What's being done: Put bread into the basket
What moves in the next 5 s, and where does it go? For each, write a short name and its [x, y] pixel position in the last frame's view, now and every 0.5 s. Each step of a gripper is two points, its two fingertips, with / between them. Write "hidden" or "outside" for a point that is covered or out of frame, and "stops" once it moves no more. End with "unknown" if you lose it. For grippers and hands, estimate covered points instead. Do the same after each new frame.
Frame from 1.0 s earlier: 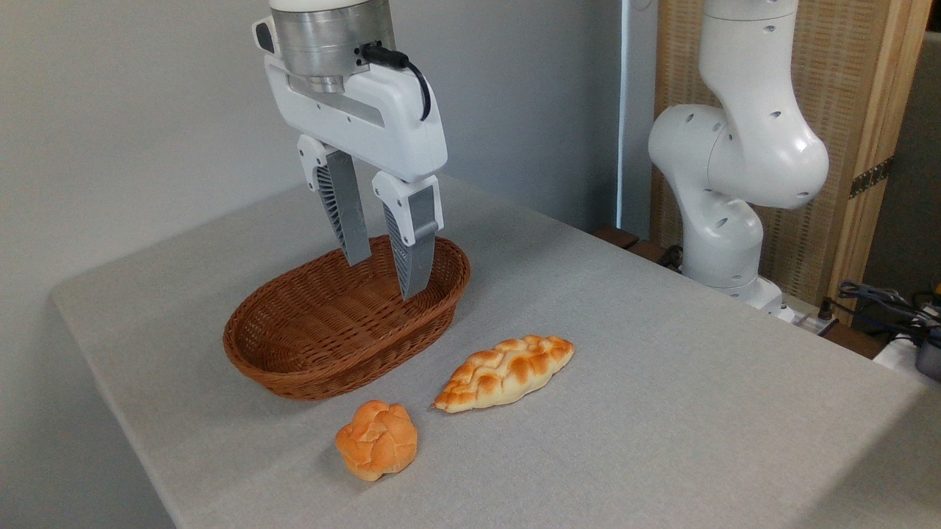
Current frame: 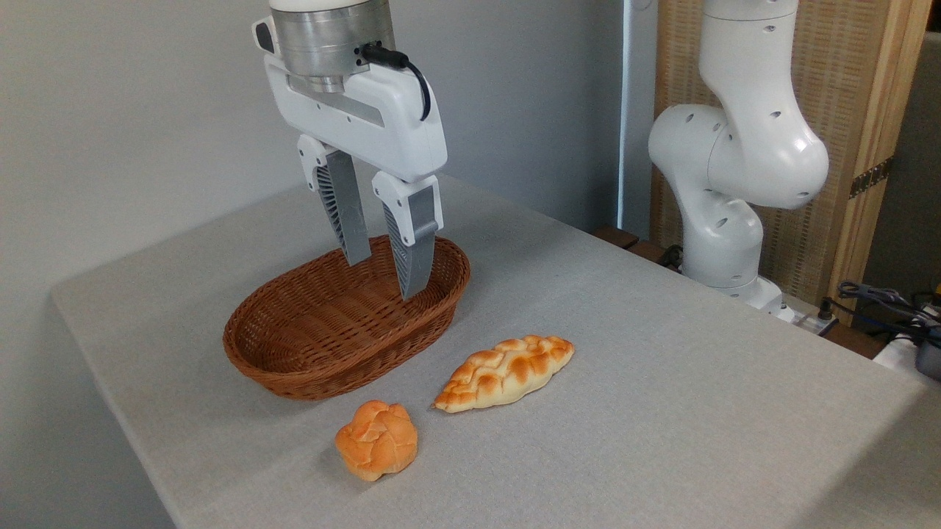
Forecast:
long braided bread: [504, 372] [504, 372] [504, 372] [504, 372] [505, 372] [506, 373] [506, 373] [506, 373] [506, 375] [479, 329] [389, 282]
robot gripper: [359, 262]/[413, 297] [368, 265]/[420, 299] [416, 281]/[460, 315] [470, 323]/[509, 356] [487, 339]/[523, 373] [491, 353]/[526, 388] [496, 357]/[532, 394] [497, 359]/[529, 391] [498, 360]/[526, 386] [475, 314]/[503, 339] [386, 267]/[417, 292]

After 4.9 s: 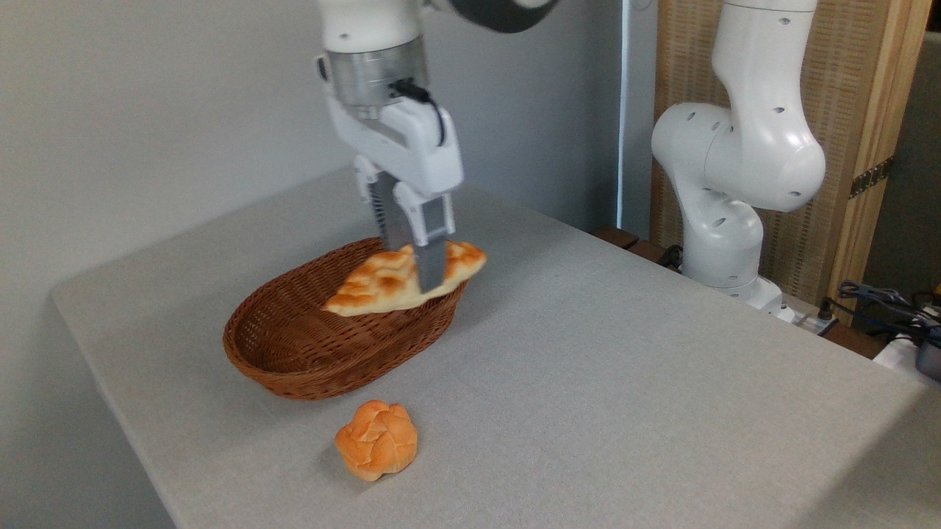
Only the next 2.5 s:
long braided bread: [404, 279] [329, 295] [350, 335] stops
robot gripper: [401, 264]/[432, 289] [325, 278]/[356, 303] [324, 291]/[362, 314] [327, 273]/[370, 300] [331, 256]/[377, 286] [335, 238]/[385, 272]

